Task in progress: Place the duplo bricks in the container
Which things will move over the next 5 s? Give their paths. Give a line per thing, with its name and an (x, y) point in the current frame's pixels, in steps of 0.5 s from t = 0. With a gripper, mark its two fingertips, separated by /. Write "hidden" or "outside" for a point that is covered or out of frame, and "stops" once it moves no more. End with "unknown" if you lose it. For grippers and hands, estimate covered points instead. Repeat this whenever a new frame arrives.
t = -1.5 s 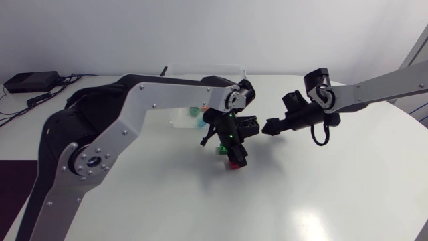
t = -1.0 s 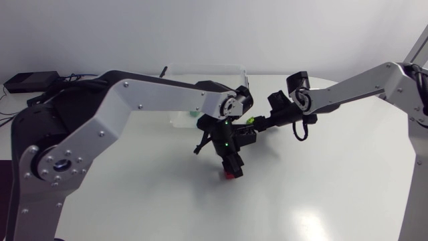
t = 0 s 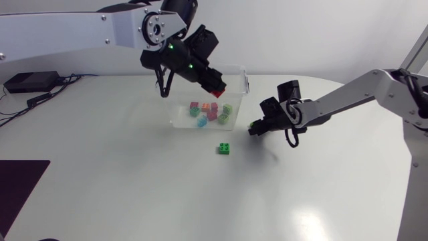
red duplo brick: (217, 92) (210, 97) (202, 103) (198, 105) (198, 105) hidden hidden hidden hidden hidden hidden
lime green duplo brick: (253, 126) (251, 102) (248, 79) hidden (211, 122) hidden hidden hidden hidden hidden hidden
robot's left gripper: (215, 87)/(221, 91) (200, 55)/(208, 58) (183, 57)/(206, 66) (177, 85)/(200, 100) (194, 124)/(210, 145) (215, 143)/(226, 167) (223, 143)/(231, 164) (224, 146)/(229, 166) (221, 147)/(225, 162) stops
robot's right gripper: (254, 129)/(260, 126) (270, 117)/(277, 114) (252, 91)/(261, 87) (225, 76)/(233, 73) (213, 86)/(231, 79) (242, 79)/(266, 73) (274, 117)/(297, 112) (283, 129)/(305, 123) (289, 129)/(311, 124) stops

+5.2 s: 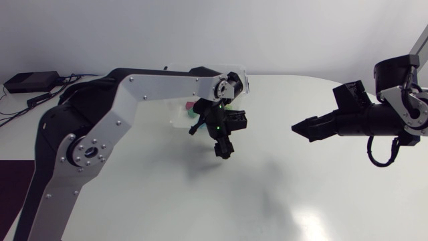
green duplo brick: hidden hidden hidden hidden (227, 155) (228, 142) (225, 83) (208, 79) (200, 114) stops
robot's left gripper: (221, 149)/(225, 163) (220, 146)/(225, 162) (222, 144)/(226, 160) (220, 145)/(223, 160) (224, 153)/(225, 160) (225, 145)/(226, 153) (221, 69)/(226, 76) (203, 68)/(211, 74) (190, 63)/(209, 75) (139, 21)/(169, 36) (85, 39)/(123, 54)
robot's right gripper: (290, 129)/(312, 124) (290, 130)/(312, 124) (292, 131)/(313, 125) (294, 132)/(315, 127) (296, 132)/(318, 126) (297, 133)/(319, 126) (299, 135)/(321, 128) (299, 136)/(321, 129) (303, 134)/(326, 127) (327, 126)/(357, 118) (344, 133)/(380, 128)

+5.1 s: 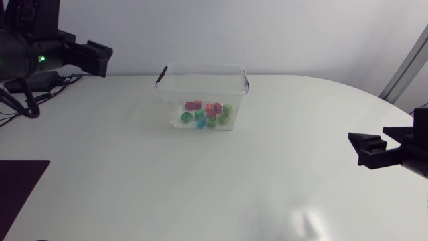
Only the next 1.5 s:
robot's left gripper: (78, 44)/(117, 59) (53, 75)/(96, 89) (36, 102)/(83, 115) (47, 135)/(88, 141)
robot's right gripper: (346, 136)/(383, 131) (354, 144)/(395, 140) (350, 153)/(392, 148) (342, 150)/(382, 148)

